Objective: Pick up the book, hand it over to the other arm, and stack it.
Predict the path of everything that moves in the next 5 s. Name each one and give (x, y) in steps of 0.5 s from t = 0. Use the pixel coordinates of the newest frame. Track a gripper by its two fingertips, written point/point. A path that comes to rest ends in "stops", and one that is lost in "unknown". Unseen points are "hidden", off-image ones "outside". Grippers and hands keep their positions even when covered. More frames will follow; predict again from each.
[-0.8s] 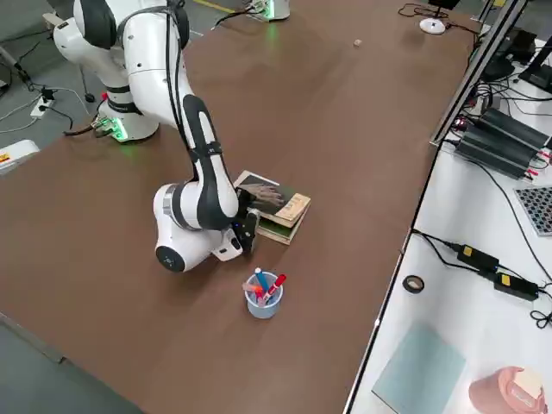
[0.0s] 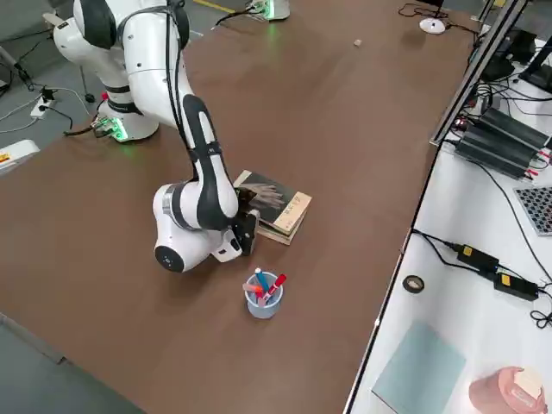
robot's right gripper: (251, 207)/(254, 193) (247, 215)/(252, 192) (242, 222)/(247, 196) (239, 218)/(247, 191) (258, 201)/(271, 171) (285, 187)/(300, 157) (296, 175)/(311, 149) (308, 138)/(326, 116) (305, 84)/(323, 67) (289, 56)/(309, 39) (288, 56)/(308, 40)

